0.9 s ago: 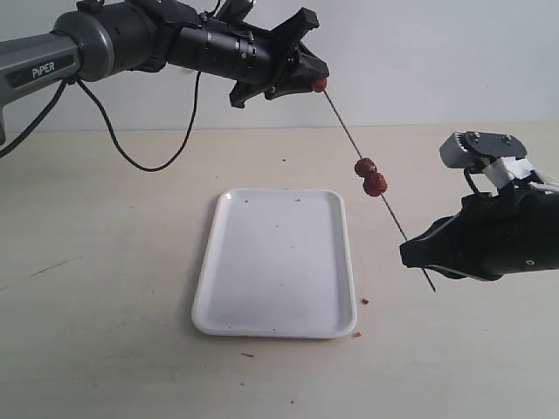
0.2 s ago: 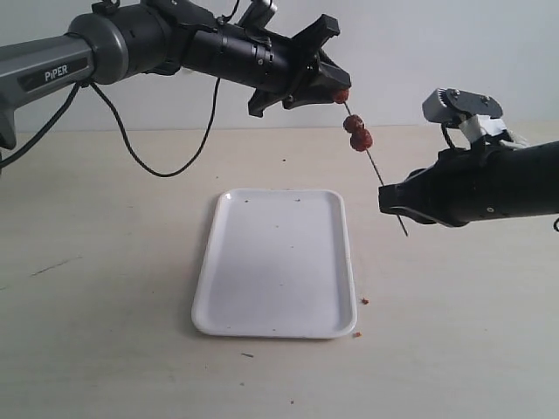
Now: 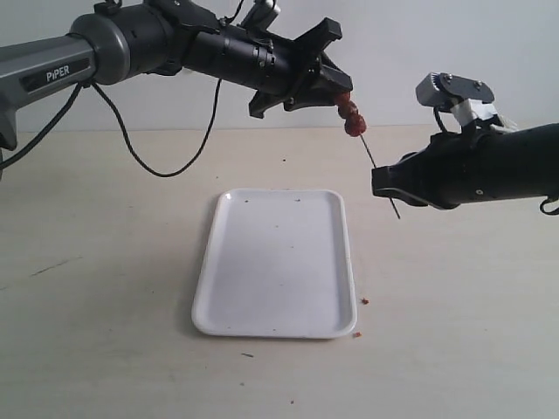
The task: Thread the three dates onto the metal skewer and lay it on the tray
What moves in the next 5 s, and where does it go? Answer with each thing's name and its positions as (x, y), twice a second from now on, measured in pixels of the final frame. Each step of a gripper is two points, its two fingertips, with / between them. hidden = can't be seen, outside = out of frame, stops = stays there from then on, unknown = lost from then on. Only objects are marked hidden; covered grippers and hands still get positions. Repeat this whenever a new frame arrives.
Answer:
thin metal skewer: (362, 137) (356, 135) (365, 141) (369, 140) (311, 193) (279, 260) stops
dark red date: (342, 98) (334, 99) (348, 109) (355, 113) (297, 164) (275, 231) stops
dark red date: (348, 111) (341, 113) (353, 122) (361, 127) (303, 178) (277, 244) stops
dark red date: (355, 126) (348, 127) (360, 135) (368, 141) (309, 191) (279, 257) stops
robot's left gripper: (334, 96)/(352, 81) (331, 103)/(363, 77) (331, 114)/(354, 105) (329, 124)/(330, 124) (157, 92)/(158, 92) (71, 65)/(72, 65) (76, 70)/(77, 71) (74, 75)/(75, 76) outside outside outside
robot's right gripper: (374, 185)/(375, 185) (370, 181)/(371, 181) (377, 188)/(379, 188) (381, 192)/(383, 192) (320, 243)/(322, 243) (272, 310)/(273, 310) (259, 305)/(292, 315) (271, 277)/(307, 282) (317, 244)/(349, 242) (392, 155)/(392, 155) outside

